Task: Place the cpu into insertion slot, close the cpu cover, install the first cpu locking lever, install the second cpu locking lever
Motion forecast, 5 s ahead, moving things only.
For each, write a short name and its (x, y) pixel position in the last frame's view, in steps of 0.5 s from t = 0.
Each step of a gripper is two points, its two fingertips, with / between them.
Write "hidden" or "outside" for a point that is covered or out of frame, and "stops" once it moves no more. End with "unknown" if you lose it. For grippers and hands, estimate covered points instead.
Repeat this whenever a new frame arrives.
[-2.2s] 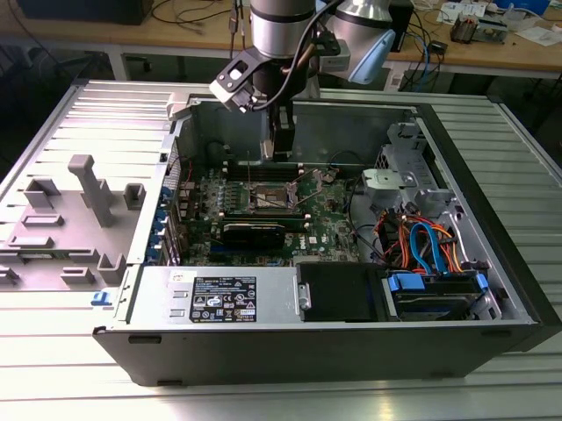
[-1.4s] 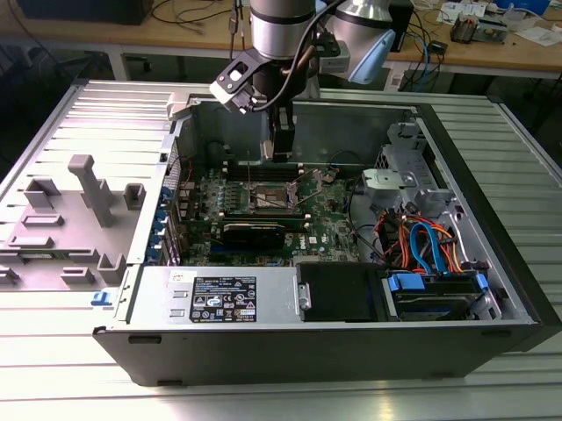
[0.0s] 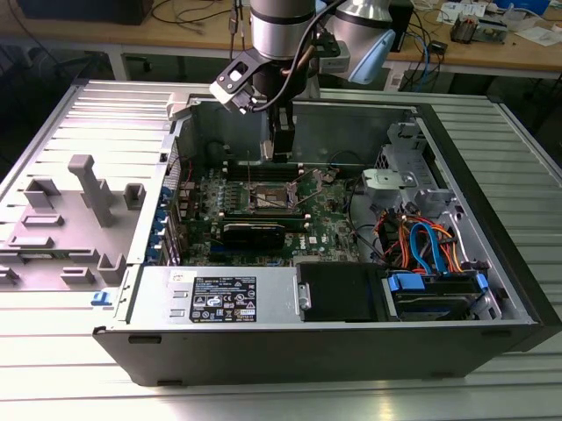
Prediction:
silver CPU chip: (276, 150) (275, 151) (275, 152) (275, 154) (274, 155) (274, 156) (274, 156) (274, 157) (274, 158) (274, 160) (274, 166)
gripper: (279, 160)/(276, 142) (278, 162)/(276, 144) (278, 165)/(276, 147) (278, 166)/(276, 148) (278, 166)/(276, 148) (277, 167)/(276, 149) (277, 167)/(276, 149) (277, 168)/(276, 149) (277, 168)/(276, 150) (277, 171)/(276, 153) (277, 176)/(276, 158)

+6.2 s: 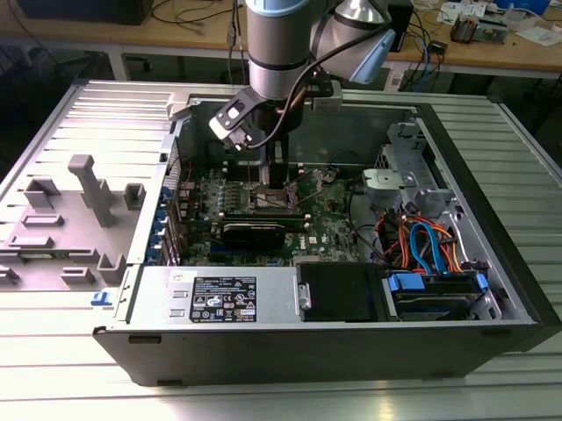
silver CPU chip: (273, 176) (273, 177) (273, 177) (273, 179) (273, 180) (273, 182) (272, 186) (271, 189) stops
gripper: (276, 186)/(274, 168) (276, 187)/(274, 169) (276, 187)/(274, 169) (276, 187)/(274, 169) (276, 188)/(275, 170) (276, 192)/(275, 173) (274, 196)/(273, 178) (272, 200)/(271, 182) stops

